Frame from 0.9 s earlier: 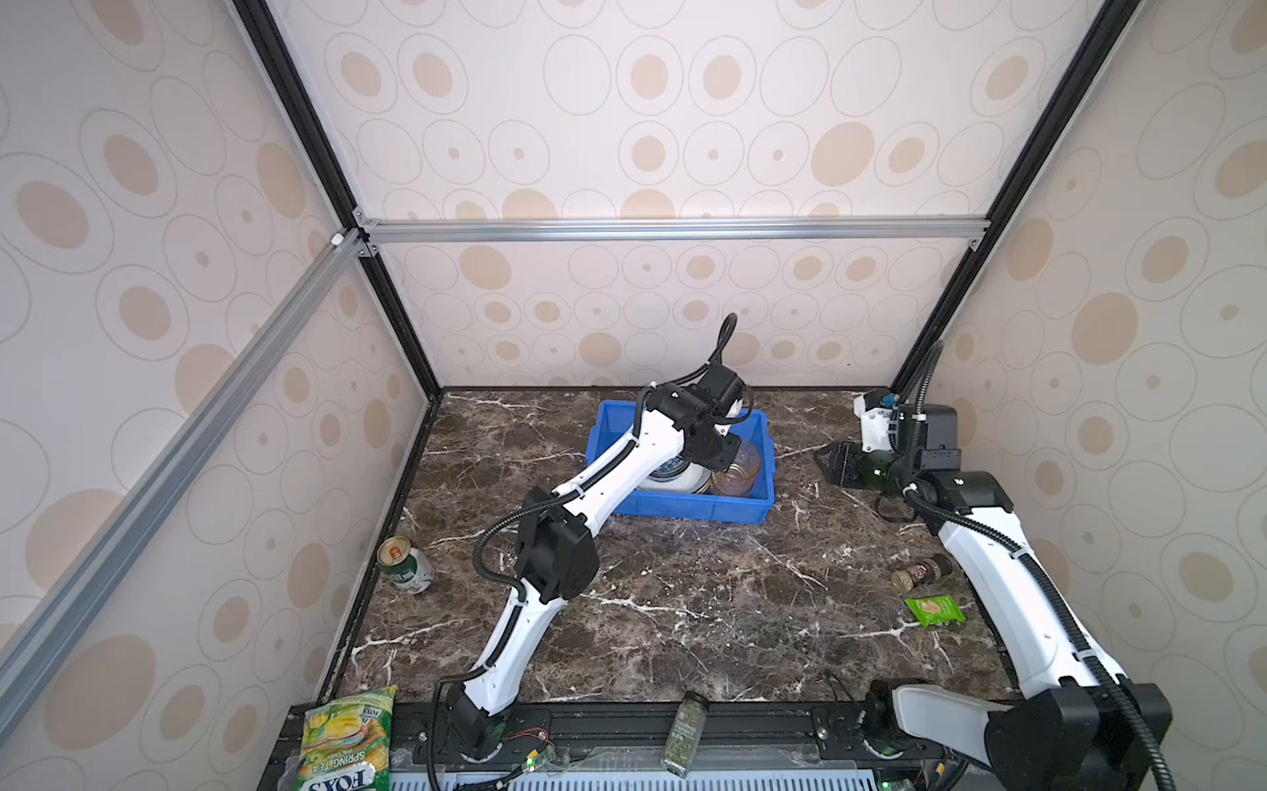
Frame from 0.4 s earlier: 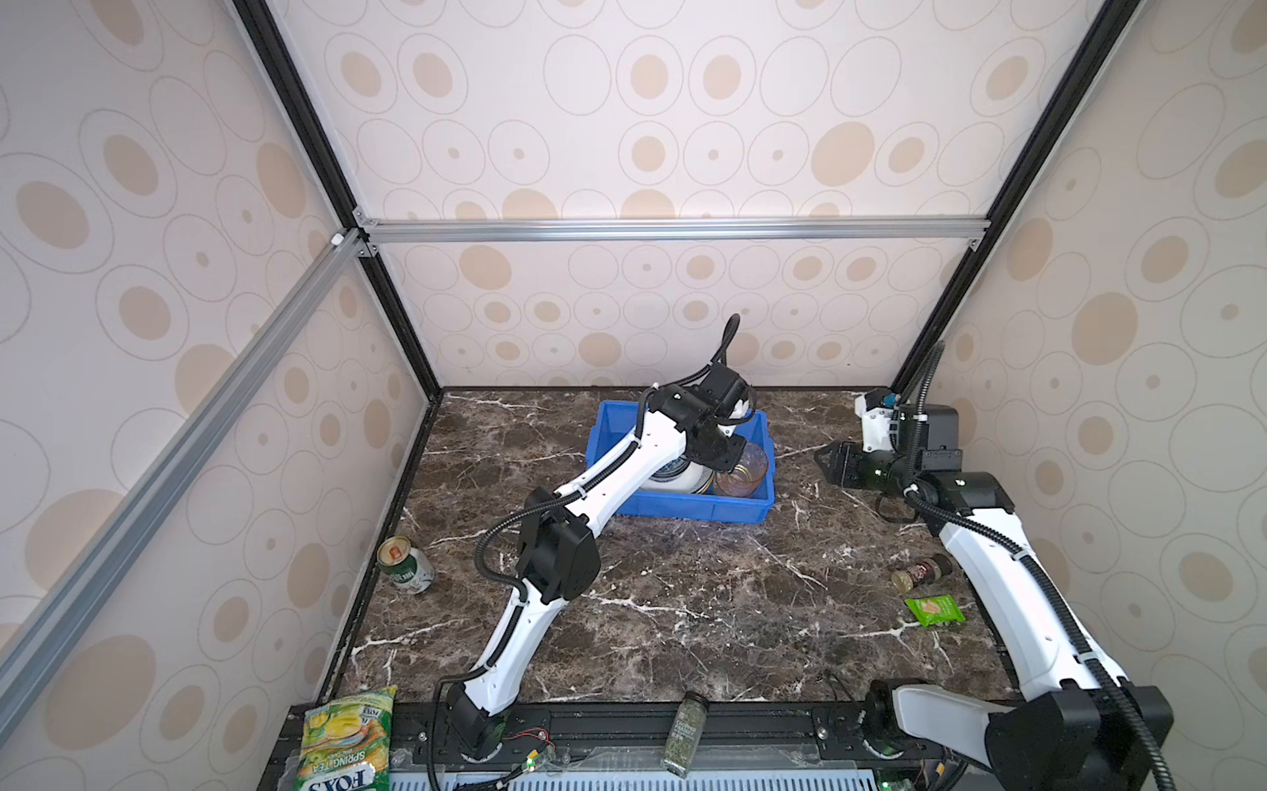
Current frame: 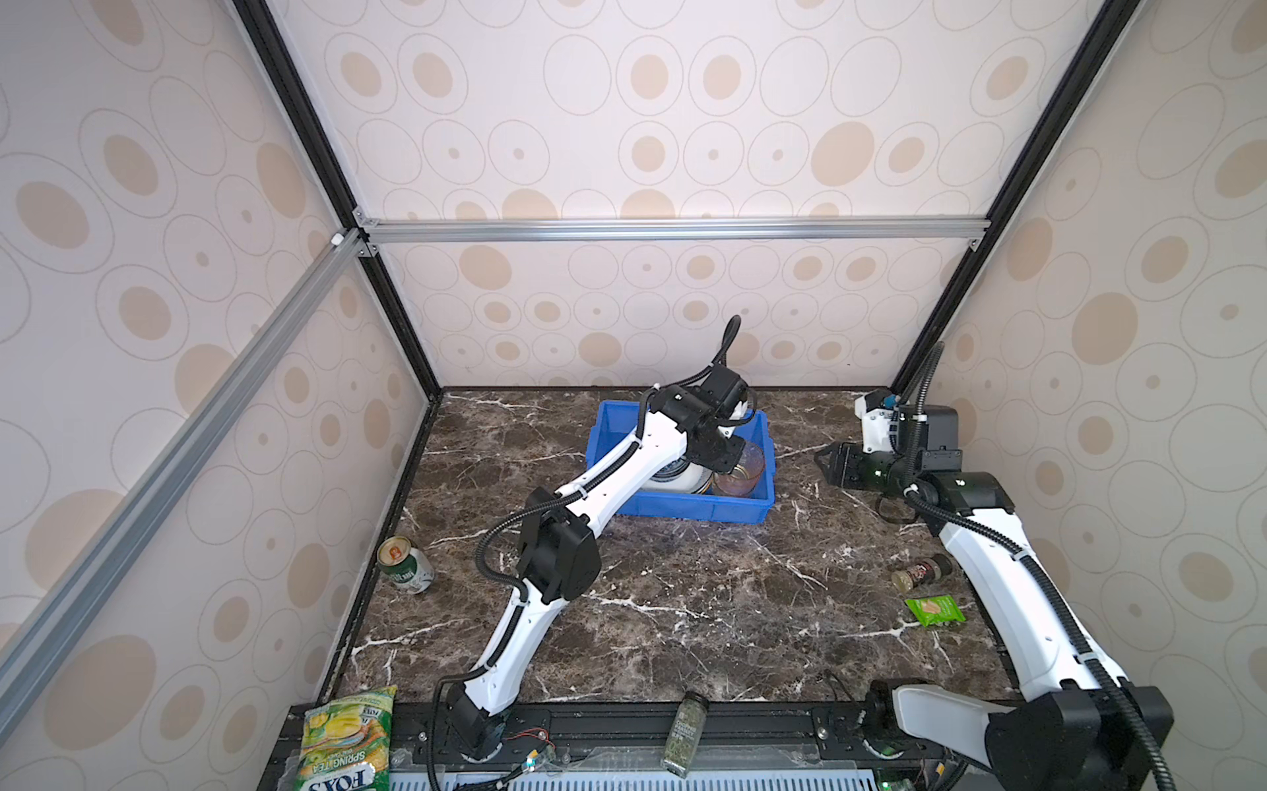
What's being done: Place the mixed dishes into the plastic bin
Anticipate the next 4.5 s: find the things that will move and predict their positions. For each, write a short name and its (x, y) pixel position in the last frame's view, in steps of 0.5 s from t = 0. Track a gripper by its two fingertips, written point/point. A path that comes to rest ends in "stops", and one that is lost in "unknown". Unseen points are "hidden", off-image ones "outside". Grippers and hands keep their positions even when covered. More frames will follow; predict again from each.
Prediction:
robot's left gripper: (721, 460)/(733, 464) (714, 461)/(730, 466) (709, 438)/(727, 443) (642, 410)/(663, 413) (548, 425)/(571, 424) (513, 470)/(536, 467) (480, 489)/(507, 483) (475, 490)/(501, 483) (474, 492)/(502, 484) (469, 502)/(518, 492)
robot's right gripper: (817, 456)/(842, 459) (818, 457)/(843, 460) (818, 457)/(844, 460) (821, 449)/(847, 452) (817, 454)/(844, 457) (823, 472)/(852, 476) (857, 484)/(889, 491) (853, 504)/(883, 513) (822, 505)/(860, 510) (804, 497)/(844, 496)

